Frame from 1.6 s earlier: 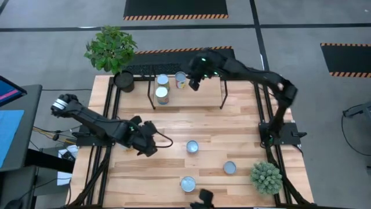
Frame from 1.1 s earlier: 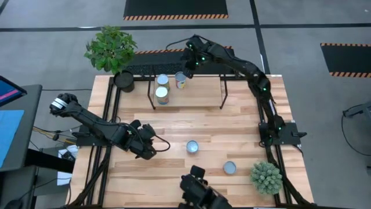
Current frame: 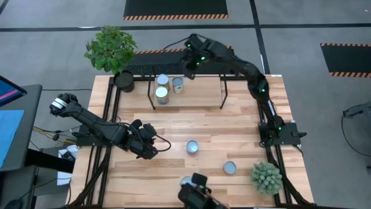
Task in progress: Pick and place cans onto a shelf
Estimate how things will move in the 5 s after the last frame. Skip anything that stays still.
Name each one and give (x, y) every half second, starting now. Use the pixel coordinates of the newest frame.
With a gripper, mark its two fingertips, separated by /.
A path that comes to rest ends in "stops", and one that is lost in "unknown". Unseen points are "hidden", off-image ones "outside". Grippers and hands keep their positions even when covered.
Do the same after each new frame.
large orange can: (188, 184) (188, 184) (188, 184) (188, 184) (188, 184) (188, 184) (186, 184) (185, 185) (184, 181) (171, 153) (175, 113)
robot's left gripper: (154, 136)/(155, 138) (154, 136)/(155, 138) (165, 148)/(165, 150) (164, 152)/(164, 155) (148, 173)/(149, 175) (143, 176)/(144, 179) (143, 176)/(143, 179) (143, 176)/(143, 179) (143, 176)/(143, 179) (143, 176)/(143, 179) (146, 172)/(147, 175)
robot's right gripper: (186, 70)/(187, 66) (202, 110)/(202, 105) (209, 148)/(208, 143) (211, 170)/(210, 164) (191, 179)/(191, 173) (186, 182)/(186, 176) (187, 180)/(187, 174) (187, 181)/(187, 176) (183, 174)/(183, 174) (171, 144)/(171, 144) (175, 108)/(175, 108)

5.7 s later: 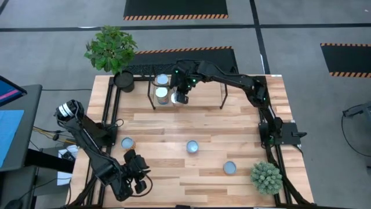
robot's right gripper: (177, 92)/(177, 92) (176, 86)/(176, 86) (175, 87)/(175, 87) (177, 88)/(177, 88) (177, 87)/(177, 87) (177, 88)/(177, 87) (177, 88)/(177, 87) (177, 88)/(178, 87) (177, 88)/(178, 86) (177, 87)/(178, 82) (188, 94)/(189, 91)

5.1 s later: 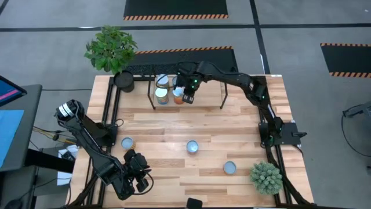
robot's right gripper: (186, 95)/(187, 92) (185, 95)/(186, 92) (174, 89)/(174, 86) (173, 92)/(174, 89) (173, 94)/(174, 90) (176, 95)/(177, 92) (178, 95)/(179, 92) (180, 96)/(181, 93) (180, 94)/(181, 91) (177, 94)/(178, 91) (192, 86)/(193, 84)

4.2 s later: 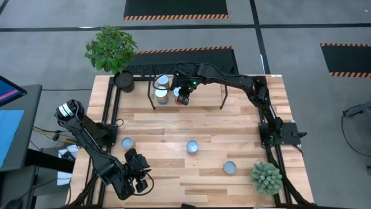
small can with tan label: (128, 144) (128, 144) (128, 144) (128, 144) (128, 144) (128, 144) (128, 144) (130, 143) (137, 138) (145, 133) (148, 132)
robot's left gripper: (150, 167)/(151, 169) (150, 167)/(151, 169) (150, 167)/(151, 169) (151, 166)/(152, 169) (151, 166)/(152, 169) (151, 166)/(152, 169) (151, 166)/(152, 169) (134, 152)/(135, 154) (116, 152)/(117, 152) (141, 145)/(141, 145) (130, 141)/(130, 141)
robot's right gripper: (179, 94)/(180, 91) (180, 86)/(182, 83) (192, 88)/(192, 87) (188, 93)/(189, 92) (187, 92)/(187, 92) (185, 93)/(185, 92) (193, 98)/(193, 97) (207, 125)/(207, 124) (217, 124)/(217, 123) stops

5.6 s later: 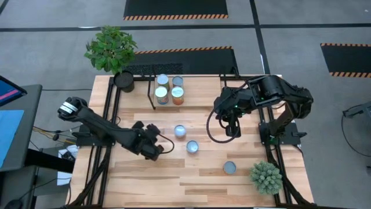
robot's left gripper: (157, 135)/(157, 135) (150, 149)/(150, 149) (142, 156)/(142, 156) (144, 153)/(144, 153) (146, 154)/(146, 154) (146, 154)/(146, 154) (147, 152)/(147, 152) stops
robot's right gripper: (217, 120)/(217, 119) (210, 102)/(210, 101) (185, 127)/(185, 126) (180, 134)/(180, 128) (181, 140)/(182, 135) (183, 137)/(183, 137) (195, 114)/(195, 114) (195, 92)/(195, 92) (189, 91)/(190, 90) (192, 87)/(193, 85) (190, 86)/(192, 84)

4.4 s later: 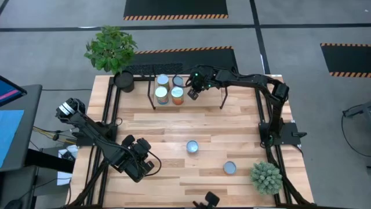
robot's right gripper: (192, 87)/(193, 86) (190, 87)/(192, 85) (194, 99)/(196, 96) (203, 144)/(204, 139) (194, 155)/(194, 150) (192, 155)/(192, 151) (191, 151)/(191, 151) (192, 116)/(192, 116) (193, 104)/(193, 104) (194, 101)/(194, 99) (192, 100)/(193, 98)

